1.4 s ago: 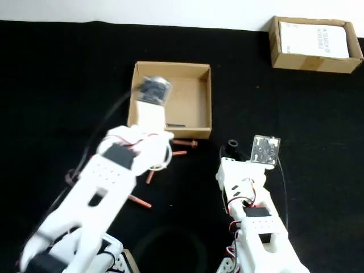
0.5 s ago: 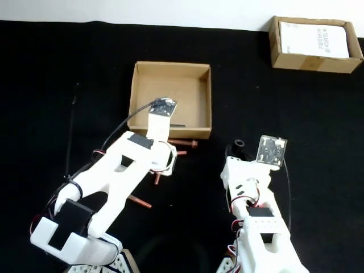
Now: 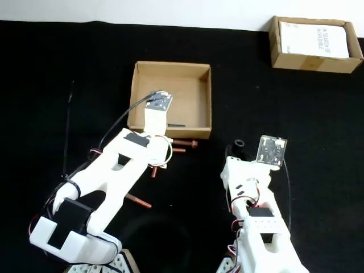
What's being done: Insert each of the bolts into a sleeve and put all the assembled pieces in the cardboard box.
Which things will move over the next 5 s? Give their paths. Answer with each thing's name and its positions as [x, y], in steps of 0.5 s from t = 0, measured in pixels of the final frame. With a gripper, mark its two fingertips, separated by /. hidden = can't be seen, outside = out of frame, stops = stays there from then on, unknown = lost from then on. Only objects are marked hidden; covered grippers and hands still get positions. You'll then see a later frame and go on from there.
copper bolt: [158, 160] [168, 146] [179, 132] [189, 114] [219, 109] [219, 111] [224, 107] [224, 114] [222, 123] [222, 138] [224, 137]
black sleeve: [238, 147] [230, 145] [221, 144] [214, 144] [214, 144] hidden hidden hidden [221, 146] [222, 146] [224, 137]
left gripper: [154, 154]/[163, 156] [165, 139]/[174, 142] [176, 124]/[185, 128] [187, 106]/[197, 111] [216, 104]/[226, 107] [216, 105]/[226, 110] [221, 102]/[231, 106] [221, 109]/[231, 113] [218, 118]/[228, 123] [210, 133]/[229, 141] [167, 135]/[186, 141]
right gripper: [230, 146]/[243, 148] [222, 144]/[235, 146] [214, 143]/[227, 144] [207, 143]/[221, 144] [207, 143]/[221, 144] [207, 143]/[221, 144] [208, 143]/[221, 144] [209, 143]/[222, 145] [212, 144]/[226, 145] [216, 144]/[228, 144] [217, 136]/[230, 136]

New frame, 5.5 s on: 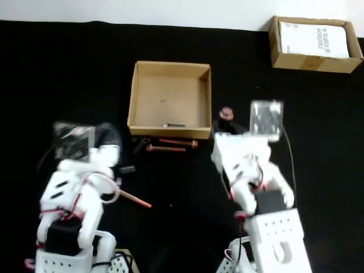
copper bolt: [225, 123] [187, 98] [173, 107] hidden [175, 115] [172, 120] [172, 120] [172, 120] hidden [172, 120] [172, 120]
black sleeve: [225, 122] [186, 97] hidden hidden [172, 113] [169, 119] [169, 119] [169, 119] hidden [169, 119] [169, 119]
black sleeve: [125, 170] [125, 170] [125, 170] [125, 170] [125, 170] [125, 170] hidden hidden hidden [205, 145] [216, 158]
left gripper: [102, 125]/[111, 126] [63, 150]/[68, 151] [72, 167]/[77, 169] [67, 168]/[73, 170] [43, 185]/[49, 186] [16, 208]/[22, 207] [16, 208]/[22, 207] [20, 205]/[26, 204] [51, 189]/[57, 191] [59, 179]/[77, 183] [96, 188]/[105, 189]
right gripper: [218, 122]/[232, 123] [182, 100]/[192, 94] [169, 111]/[176, 103] [155, 132]/[162, 121] [130, 166]/[136, 150] [127, 177]/[128, 161] [124, 176]/[125, 164] [124, 172]/[125, 161] [143, 132]/[150, 123] [199, 147]/[210, 143] [209, 159]/[221, 155]

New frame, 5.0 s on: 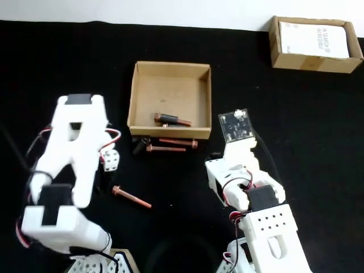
copper bolt: [132, 197] [132, 197] [132, 197] [134, 195] [129, 192] [148, 167] [167, 143] [182, 123] [184, 125] [185, 125] [188, 124]
black sleeve: [216, 158] [213, 158] [211, 159] [210, 156] [209, 159] [203, 157] [197, 156] [192, 154] [194, 152] stops
left gripper: [96, 188]/[105, 189] [107, 190]/[127, 187] [118, 192]/[148, 185] [121, 193]/[146, 187] [123, 184]/[132, 183] [142, 161]/[152, 162] [161, 138]/[172, 140] [177, 119]/[189, 123] [179, 122]/[190, 126] [180, 123]/[192, 126] [183, 122]/[195, 124]
right gripper: [209, 159]/[221, 155] [207, 159]/[219, 156] [205, 160]/[217, 156] [204, 158]/[216, 154] [202, 160]/[214, 156] [196, 159]/[208, 154] [189, 157]/[202, 152] [185, 156]/[197, 150] [187, 154]/[199, 148] stops

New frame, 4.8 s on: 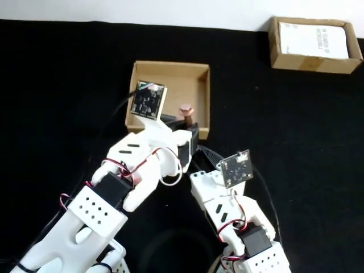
copper bolt: [189, 123] [186, 126] [186, 129] [191, 132] [191, 127] [193, 117] [196, 119] stops
black sleeve: [195, 150] [195, 150] [195, 150] [195, 150] [195, 150] [195, 150] hidden hidden hidden hidden [201, 144]
left gripper: [184, 121]/[196, 123] [181, 123]/[193, 126] [179, 124]/[191, 127] [183, 120]/[195, 122] [185, 113]/[197, 115] [188, 103]/[200, 107] [192, 105]/[205, 109] stops
right gripper: [188, 152]/[200, 146] [188, 152]/[200, 146] [188, 152]/[200, 147] [188, 152]/[200, 147] [188, 152]/[200, 147] [188, 151]/[200, 146] [191, 150]/[203, 145] [191, 149]/[203, 144] [191, 148]/[203, 143] [192, 147]/[204, 142] [194, 145]/[206, 139]

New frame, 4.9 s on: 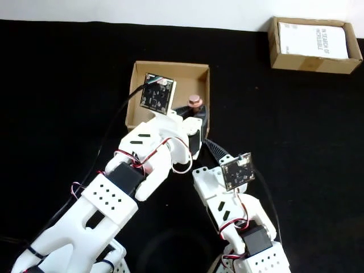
copper bolt: [196, 116] [197, 117] [199, 118] [202, 120] [203, 130] [205, 140] [211, 141] [214, 116] [207, 88] hidden hidden
black sleeve: [201, 144] [203, 143] [205, 142] [206, 142] hidden hidden [211, 139] [213, 114] [206, 86] hidden hidden
left gripper: [190, 107]/[203, 108] [191, 106]/[205, 107] [193, 105]/[206, 106] [196, 106]/[210, 108] [197, 117]/[222, 123] [196, 130]/[228, 140] [175, 127]/[195, 134] [120, 118]/[126, 119] [74, 137]/[80, 138] [67, 152]/[73, 153] [69, 158]/[75, 159]
right gripper: [194, 145]/[206, 140] [196, 143]/[208, 138] [198, 140]/[210, 136] [199, 141]/[212, 136] [200, 141]/[212, 136] [200, 141]/[212, 136] [204, 136]/[217, 132] [206, 112]/[220, 108] [188, 94]/[199, 89] [172, 111]/[178, 102] [165, 122]/[172, 115]

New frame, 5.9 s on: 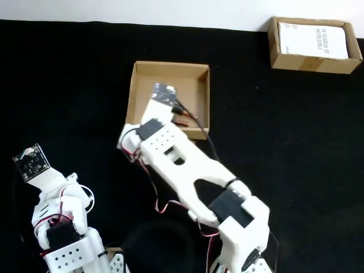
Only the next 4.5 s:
left gripper: [70, 176]/[76, 178] [70, 176]/[76, 178] [70, 175]/[75, 178] [71, 171]/[77, 173] [86, 163]/[95, 164] [116, 158]/[132, 159] [146, 154]/[168, 153] [156, 150]/[180, 148] [152, 146]/[174, 143] [150, 144]/[170, 140]
right gripper: [131, 148]/[147, 148] [132, 145]/[144, 148] [130, 132]/[140, 135] [138, 111]/[149, 112] [166, 106]/[178, 106] [205, 129]/[217, 130] [244, 151]/[257, 154] [260, 160]/[273, 164] stops

